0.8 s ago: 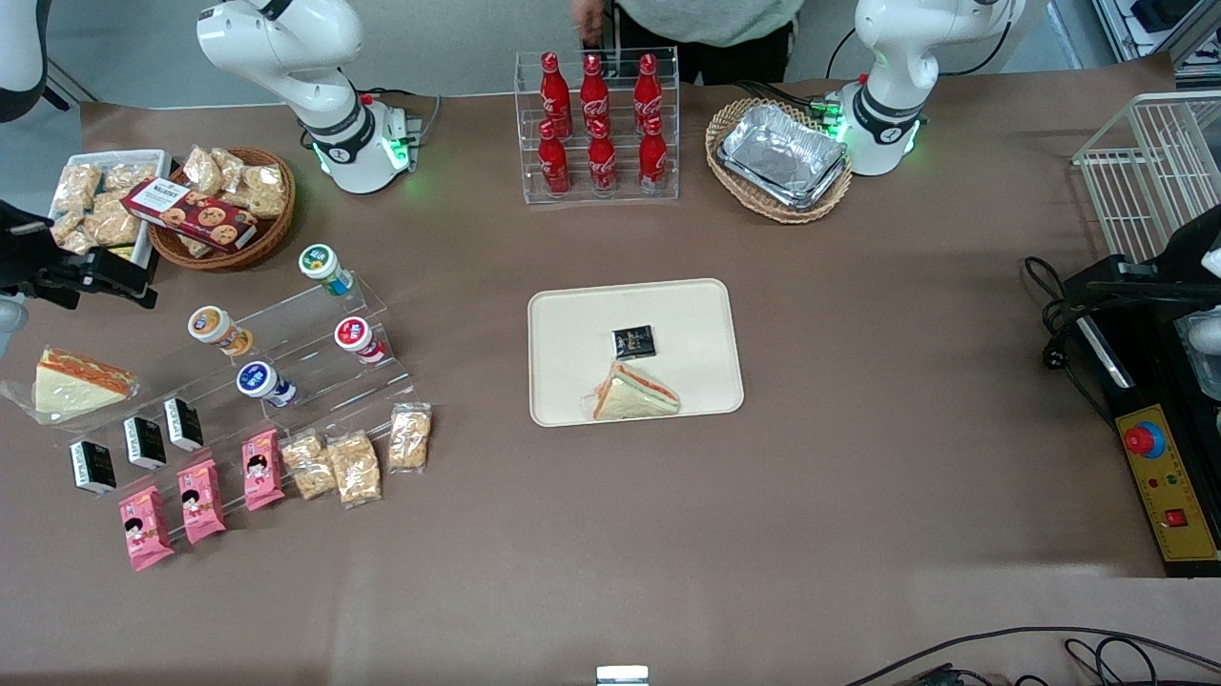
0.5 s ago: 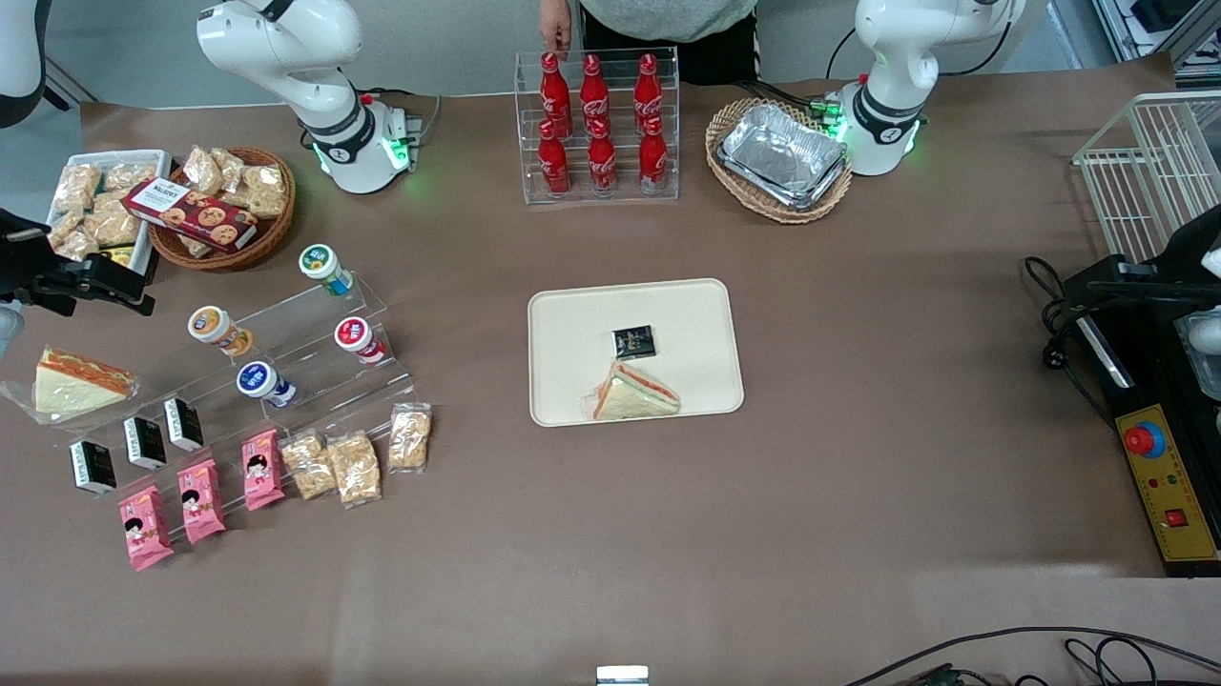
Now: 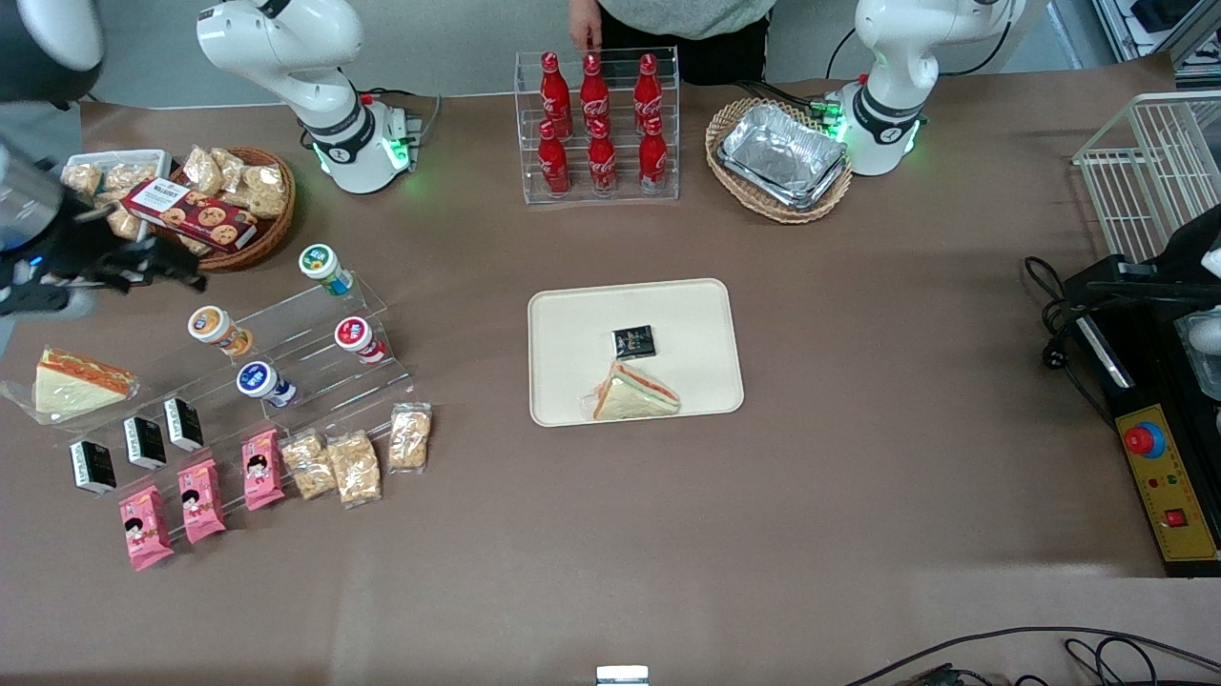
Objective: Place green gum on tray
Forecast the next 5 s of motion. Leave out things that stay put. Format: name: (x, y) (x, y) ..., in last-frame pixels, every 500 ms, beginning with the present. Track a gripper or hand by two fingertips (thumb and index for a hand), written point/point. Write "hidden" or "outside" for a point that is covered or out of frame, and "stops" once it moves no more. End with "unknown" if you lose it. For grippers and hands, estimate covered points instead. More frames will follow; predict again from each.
green gum bottle with white lid: (324, 269) (324, 269) (324, 269) (324, 269) (324, 269) (324, 269) (324, 269) (324, 269) (324, 269) (318, 261) (309, 231)
human hand on the left: (595, 44)/(586, 51) (595, 37)/(587, 44) (594, 35)/(586, 43) (592, 42)/(583, 52) (586, 47)/(577, 58) (571, 45)/(561, 54) (567, 41)/(559, 51) (568, 40)/(560, 50) (571, 41)/(563, 50) stops
human hand on the right: outside outside (775, 6)/(782, 10) outside outside (740, 15)/(746, 21) (735, 20)/(740, 28) (734, 20)/(740, 28) (737, 14)/(743, 21) (740, 9)/(746, 15) (740, 6)/(746, 11)
gripper: (133, 288)/(202, 286) (182, 198)/(249, 197) (203, 189)/(268, 188) (239, 221)/(299, 219) (268, 249)/(323, 248) (280, 261)/(333, 260) (290, 267)/(341, 267) (295, 269)/(343, 269) (307, 271)/(338, 271) (303, 266)/(335, 266) (278, 225)/(314, 223)

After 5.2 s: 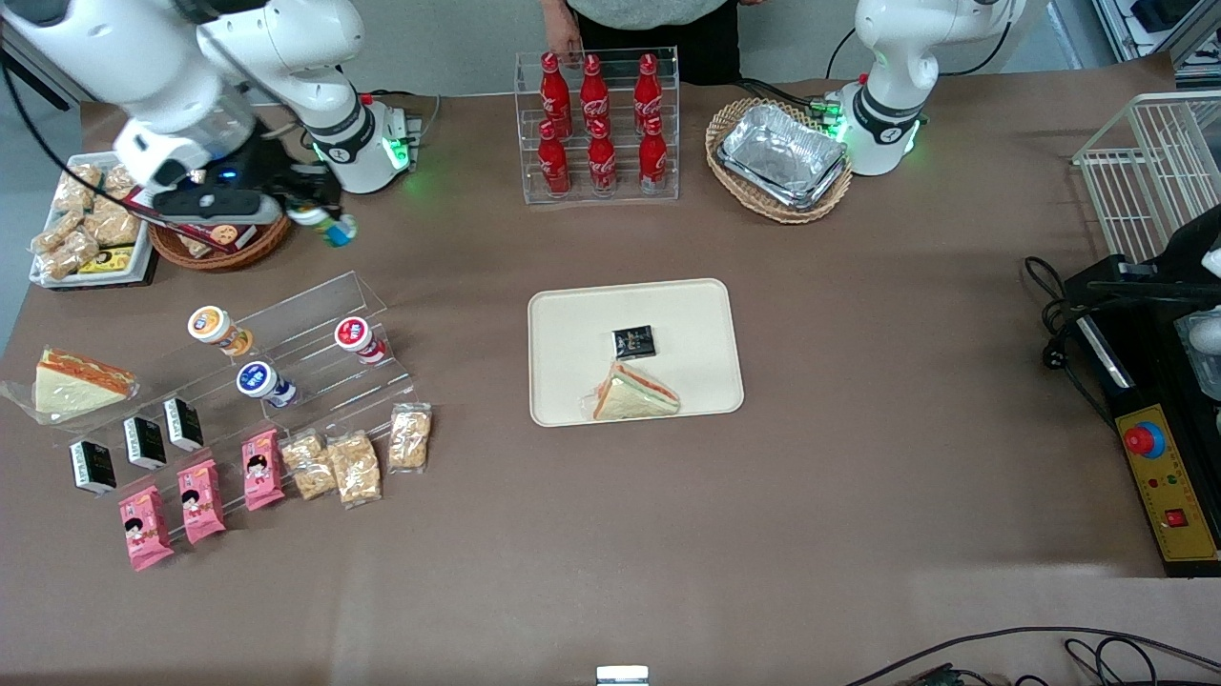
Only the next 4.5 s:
green gum bottle with white lid: (324, 221) (455, 259) (528, 315) (545, 337) (552, 330) (555, 322) stops
gripper: (301, 215)/(339, 215) (432, 243)/(470, 248) (512, 307)/(545, 314) (527, 333)/(557, 339) (539, 325)/(568, 330) (547, 314)/(576, 319) (538, 315)/(581, 322) (485, 309)/(539, 316) (256, 305)/(323, 309) (124, 320)/(192, 325)

